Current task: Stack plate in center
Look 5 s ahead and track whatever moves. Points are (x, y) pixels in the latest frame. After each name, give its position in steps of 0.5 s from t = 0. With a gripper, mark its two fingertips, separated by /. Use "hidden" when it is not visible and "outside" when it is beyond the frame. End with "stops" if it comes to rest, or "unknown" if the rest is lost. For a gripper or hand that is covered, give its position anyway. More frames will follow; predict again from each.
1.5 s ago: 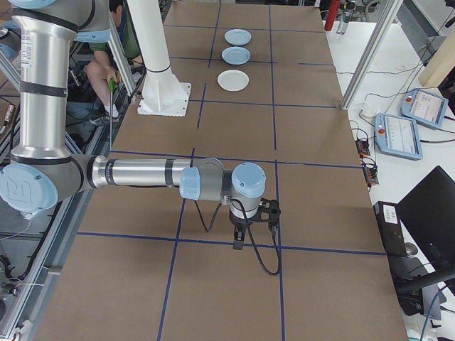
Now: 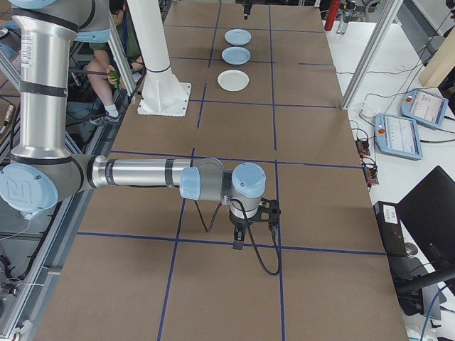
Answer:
light blue plate: (237, 37) (237, 37) (237, 37) (238, 36) (242, 34) (246, 33) (247, 35) (245, 44) (241, 48) (238, 52) (236, 54)
right gripper: (245, 19)/(247, 16) (243, 24)/(245, 21) (242, 29)/(243, 26) (241, 31)/(242, 29) (243, 29)/(244, 27) (246, 27)/(246, 25) (246, 28)/(247, 27) (243, 37)/(244, 36) (241, 40)/(242, 39) (239, 44)/(239, 42) (237, 47)/(237, 46)

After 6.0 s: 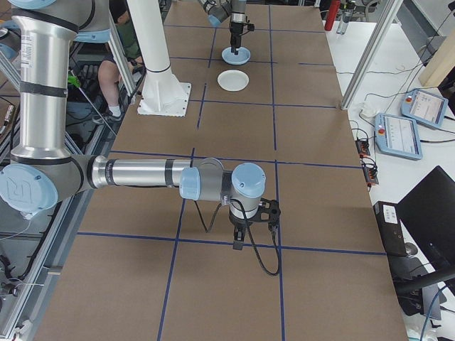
white plate: (233, 80) (233, 80) (233, 80) (233, 80) (233, 80) (233, 78) (233, 75) (234, 62) (235, 51) stops
right gripper: (235, 55)/(234, 52) (232, 65)/(231, 62) (230, 71)/(229, 68) (229, 72)/(228, 70) (229, 72)/(228, 71) (229, 70)/(229, 69) (230, 67)/(229, 66) (232, 55)/(232, 53) (235, 44)/(235, 42) stops

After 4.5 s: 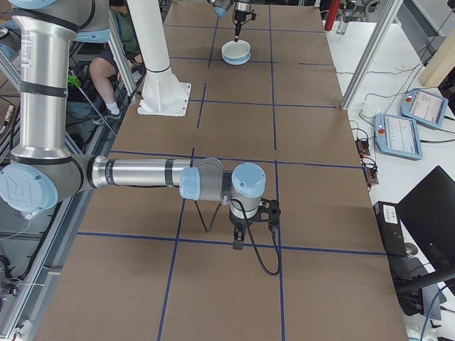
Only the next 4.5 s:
right gripper: (236, 42)/(236, 40) (237, 44)/(237, 41) (239, 42)/(239, 39) (242, 33)/(242, 30) (245, 25)/(246, 22) outside outside outside outside outside

